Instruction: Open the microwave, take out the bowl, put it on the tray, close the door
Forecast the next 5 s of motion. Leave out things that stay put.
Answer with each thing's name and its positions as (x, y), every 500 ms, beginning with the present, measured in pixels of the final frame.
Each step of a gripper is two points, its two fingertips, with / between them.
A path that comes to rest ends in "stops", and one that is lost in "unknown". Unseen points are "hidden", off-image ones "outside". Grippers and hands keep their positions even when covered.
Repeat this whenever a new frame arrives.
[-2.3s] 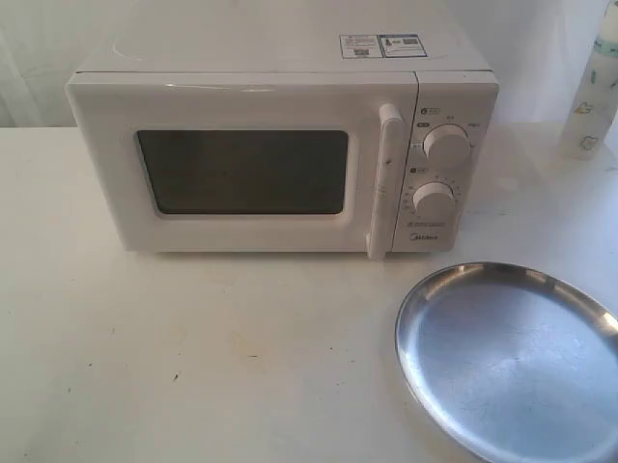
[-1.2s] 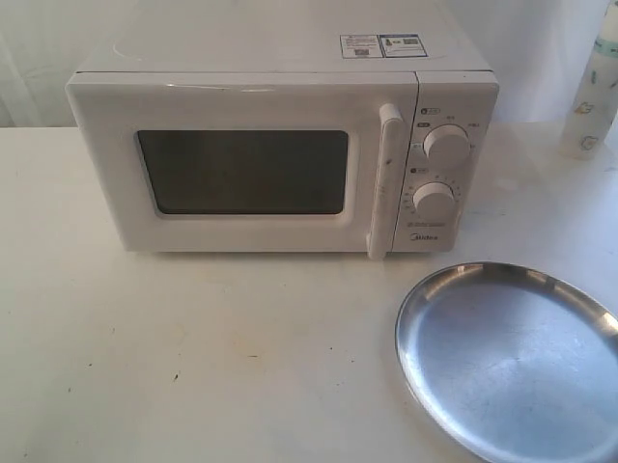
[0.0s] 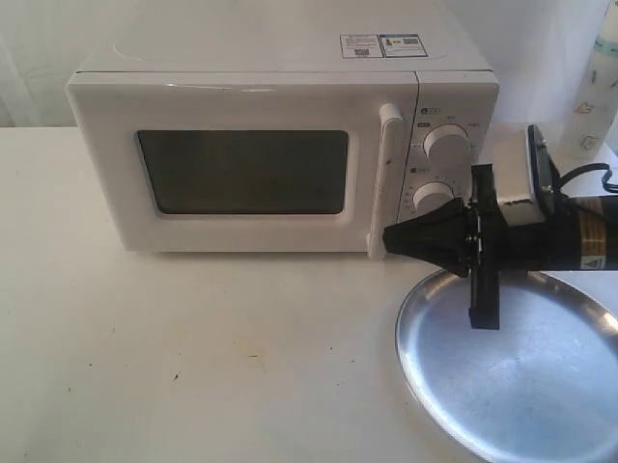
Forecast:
white microwave door: (245, 162) (245, 162) (245, 162) (245, 162) (244, 162) (243, 162) (243, 162) (243, 162) (243, 162) (243, 163) (239, 188)
robot's right gripper: (384, 240)/(384, 240) (436, 208)/(436, 208) (405, 204)/(412, 192) (360, 224)/(382, 184) (342, 218)/(362, 189) (341, 224)/(359, 193) (348, 231)/(365, 196) (370, 212)/(381, 188) (353, 194)/(376, 154) (360, 176)/(369, 161) (332, 229)/(334, 209)

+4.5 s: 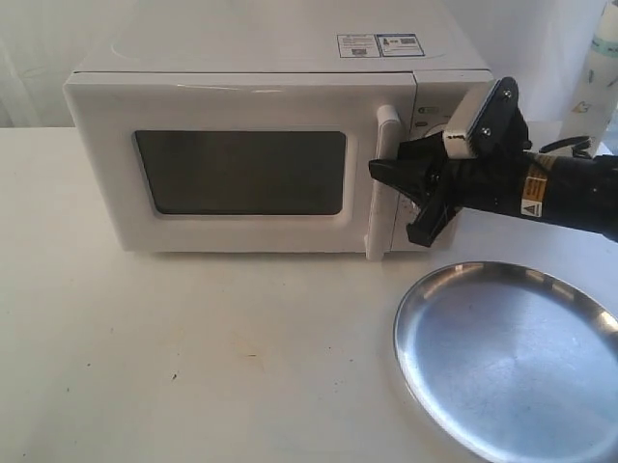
white microwave door: (243, 163) (239, 188) (237, 199) (223, 208) (156, 234) (89, 260) (62, 270) stops
cream bowl: hidden hidden hidden hidden hidden (253, 155) (253, 155) (253, 155) (252, 147) (234, 198) (338, 254)
robot's right gripper: (360, 176)/(369, 161) (332, 229)/(334, 209) (326, 266)/(332, 228) (322, 281)/(335, 256) (400, 279)/(400, 279) (201, 358)/(201, 357) (227, 248)/(244, 217) (198, 197)/(230, 150) (223, 178)/(226, 173) (211, 213)/(213, 209) (295, 303)/(298, 298)

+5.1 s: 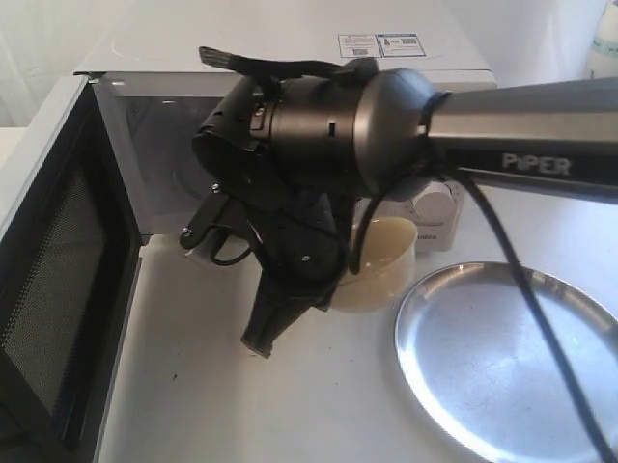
white microwave door: (62, 270) (62, 270) (62, 270) (62, 270) (62, 270) (76, 262) (146, 220) (215, 179) (243, 162) stops
cream bowl: (365, 264) hidden hidden hidden hidden (495, 288) stops
robot's right gripper: (319, 301)/(322, 296) (478, 335)/(481, 329) (438, 322)/(452, 296) (449, 312)/(475, 269) (194, 212)/(194, 212) outside (14, 173)/(14, 173) (304, 144)/(304, 144) (340, 30)/(340, 30) (363, 11)/(363, 11) (353, 10)/(353, 10)

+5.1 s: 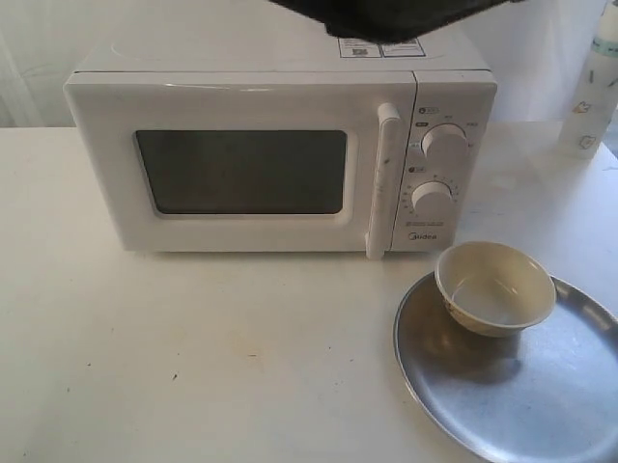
robot's right gripper: (325, 6)/(325, 6) (489, 100)/(489, 100) (576, 296)/(576, 296) outside outside outside stops

